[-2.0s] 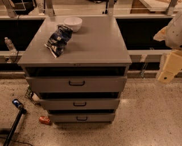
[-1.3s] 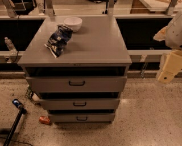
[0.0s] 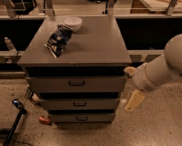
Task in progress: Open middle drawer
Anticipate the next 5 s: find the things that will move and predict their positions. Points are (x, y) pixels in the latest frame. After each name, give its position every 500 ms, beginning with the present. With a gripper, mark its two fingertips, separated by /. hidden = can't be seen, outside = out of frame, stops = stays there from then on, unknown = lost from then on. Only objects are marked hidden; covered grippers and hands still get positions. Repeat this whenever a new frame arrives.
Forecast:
robot gripper: (124, 70)/(126, 111) (113, 83)/(115, 122) (112, 88)/(112, 125) (109, 95)/(109, 131) (107, 103)/(107, 138) (104, 100)/(101, 132) (103, 99)/(101, 131) (104, 100)/(104, 131) (103, 100)/(101, 130) (100, 98)/(97, 125) (96, 94)/(93, 119)

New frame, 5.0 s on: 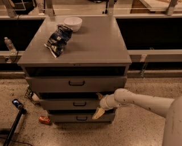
gray drawer with black handle: (80, 102) (80, 102) (80, 103) (79, 104) (79, 106) (79, 107) (79, 107) (79, 109) (79, 110) (79, 112) (79, 112)
robot gripper: (96, 94)/(93, 119) (93, 93)/(90, 115) (93, 96)/(90, 112) (93, 101)/(91, 111) (93, 103)/(92, 111) (94, 105)/(93, 115) (96, 106)/(94, 121) (97, 107)/(96, 127) (98, 104)/(96, 128) (98, 100)/(97, 129) (98, 101)/(98, 126)

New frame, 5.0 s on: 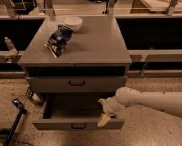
gray drawer with black handle: (79, 112) (79, 112) (79, 112) (79, 112) (79, 112) (79, 112) (79, 112) (79, 115) (79, 116) stops
robot gripper: (98, 101)/(98, 126) (97, 107)/(97, 118) (95, 108)/(95, 110) (94, 109)/(94, 111) (93, 110)/(93, 111) (93, 111)/(94, 113) (97, 115)/(97, 117) (97, 120)/(97, 122) (96, 122)/(96, 124) stops

